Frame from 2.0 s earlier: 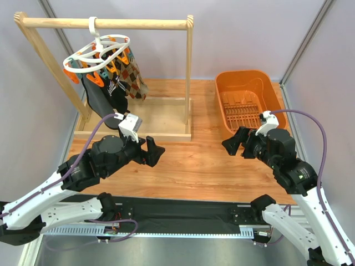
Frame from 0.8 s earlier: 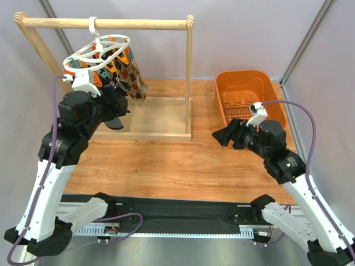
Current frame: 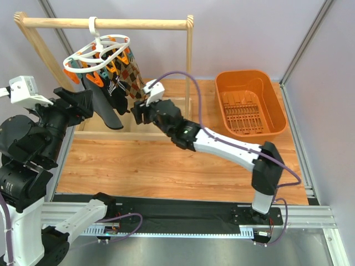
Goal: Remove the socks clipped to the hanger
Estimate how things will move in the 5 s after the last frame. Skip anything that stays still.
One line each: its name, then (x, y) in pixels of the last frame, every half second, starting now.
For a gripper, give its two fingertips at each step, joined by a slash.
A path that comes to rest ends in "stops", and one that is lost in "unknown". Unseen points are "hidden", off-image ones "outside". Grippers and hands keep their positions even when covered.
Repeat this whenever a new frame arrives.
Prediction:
robot's left gripper: (72, 95)/(91, 88) (74, 103)/(94, 99) (83, 112)/(104, 109) (90, 96)/(107, 93) (84, 91)/(103, 86) (73, 99)/(92, 95) (82, 90)/(99, 88) (103, 80)/(117, 77) (101, 79)/(116, 74) (101, 77)/(116, 71) (105, 75)/(112, 72)
robot's right gripper: (132, 109)/(144, 103) (108, 109)/(124, 100) (120, 109)/(121, 109) (127, 106)/(127, 106) (113, 115)/(124, 106) (115, 107)/(121, 103) (121, 112)/(121, 112) (121, 108)/(122, 107) (122, 110)/(122, 110) stops

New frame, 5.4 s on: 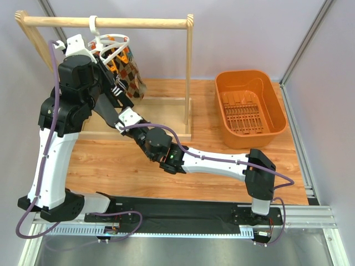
black sock with white stripes: (120, 94) (120, 94) (121, 94) (122, 94) (123, 95) (134, 109) (167, 110) hidden hidden hidden (247, 130)
robot's left gripper: (105, 75)/(110, 73) (97, 78)/(113, 72) (99, 77)/(113, 71) (98, 77)/(111, 71) (101, 71)/(107, 69) (102, 71)/(107, 69) (102, 75)/(108, 72) (102, 79)/(110, 76) (104, 87)/(124, 84) (87, 103)/(107, 99) (102, 121)/(115, 114)
robot's right gripper: (125, 111)/(125, 110) (125, 111)/(125, 110) (125, 111)/(125, 111) (127, 111)/(127, 111) (129, 110)/(130, 110) (131, 112)/(132, 111) (162, 110)/(162, 110) (233, 104)/(234, 104) (236, 115)/(249, 116) (176, 106)/(190, 101) (135, 94)/(147, 87)

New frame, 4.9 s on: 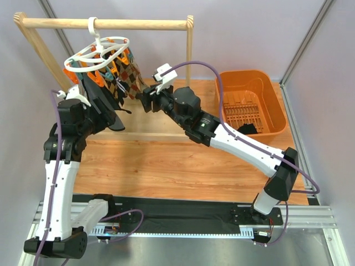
black sock with white stripes: (119, 89) (120, 88) (120, 88) (120, 88) (120, 90) (121, 92) (121, 93) (121, 95) stops
robot's left gripper: (101, 121)/(115, 114) (114, 117)/(125, 110) (118, 104)/(129, 99) (119, 96)/(130, 93) (125, 95)/(125, 95) (126, 100)/(126, 100) (125, 103)/(125, 103) (126, 104)/(126, 104) stops
robot's right gripper: (137, 95)/(149, 87) (118, 86)/(128, 78) (120, 83)/(121, 83) (121, 83)/(121, 83) (119, 84)/(123, 81) (118, 70)/(128, 64) (111, 78)/(121, 70) (107, 77)/(118, 68) (110, 83)/(121, 73) (111, 73)/(120, 65) (112, 82)/(122, 72)

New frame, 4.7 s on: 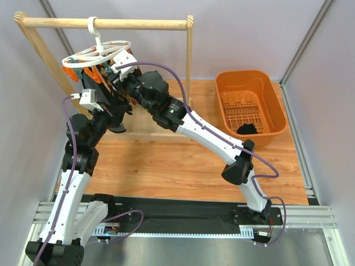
black sock with white stripes: (121, 96) (121, 96) (121, 96) (121, 96) (121, 96) (122, 96) (122, 96) (121, 97) (121, 100) (123, 114) (129, 126)
robot's left gripper: (125, 106)/(125, 106) (125, 106)/(125, 106) (125, 106)/(125, 106) (126, 106)/(126, 106) (126, 107)/(126, 107) (127, 107)/(127, 107) (128, 107)/(128, 107) (128, 107)/(128, 107) (127, 109)/(127, 109) (127, 116)/(127, 116) (130, 122)/(130, 122)
robot's right gripper: (110, 73)/(121, 65) (115, 85)/(125, 77) (117, 70)/(126, 62) (114, 73)/(123, 65) (109, 71)/(120, 62) (107, 71)/(118, 62) (107, 67)/(117, 59) (108, 65)/(113, 61) (108, 65)/(113, 61) (109, 71)/(116, 66) (133, 107)/(147, 90)

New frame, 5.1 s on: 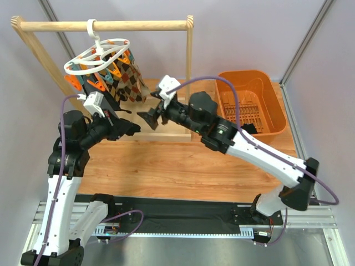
black sock with white stripes: (130, 128) (148, 130) (175, 118) (222, 114) (240, 126) stops
beige and red argyle sock: (133, 80) (132, 80) (132, 79) (132, 79) (132, 79) (132, 79) (132, 79) (131, 79) (132, 82) (138, 91) (132, 105)
robot's left gripper: (131, 123)/(131, 123) (147, 124)/(147, 124) (150, 124)/(154, 124) (137, 125)/(150, 124) (110, 126)/(128, 124) (81, 96)/(104, 93) (79, 97)/(102, 94) (88, 103)/(110, 103) (70, 73)/(94, 69) (71, 74)/(94, 68) (62, 78)/(81, 71)
robot's right gripper: (137, 113)/(150, 95) (147, 146)/(154, 125) (161, 125)/(161, 125) (238, 111)/(239, 111) (215, 107)/(231, 107) (162, 108)/(177, 100) (137, 86)/(151, 75) (132, 75)/(142, 67) (146, 72)/(146, 72) (144, 79)/(145, 79) (129, 101)/(129, 100)

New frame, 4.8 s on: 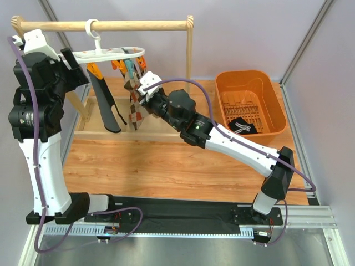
beige and red argyle sock: (135, 101) (127, 109) (125, 109) (122, 108) (120, 108) (122, 108) (123, 106) (125, 109) stops
robot's left gripper: (59, 75)/(80, 68) (68, 79)/(88, 72) (82, 112)/(103, 105) (117, 122)/(131, 120) (117, 117)/(131, 119) (119, 114)/(131, 114) (124, 112)/(124, 112) (128, 115)/(128, 115) (128, 116)/(128, 116) stops
robot's right gripper: (136, 90)/(137, 90) (125, 104)/(125, 104) (122, 100)/(122, 100) (121, 98)/(121, 98) (117, 99)/(117, 99) (115, 100)/(115, 99) (109, 103)/(120, 99) (125, 80)/(142, 77) (116, 71)/(132, 69) (113, 76)/(126, 74) (113, 73)/(122, 72)

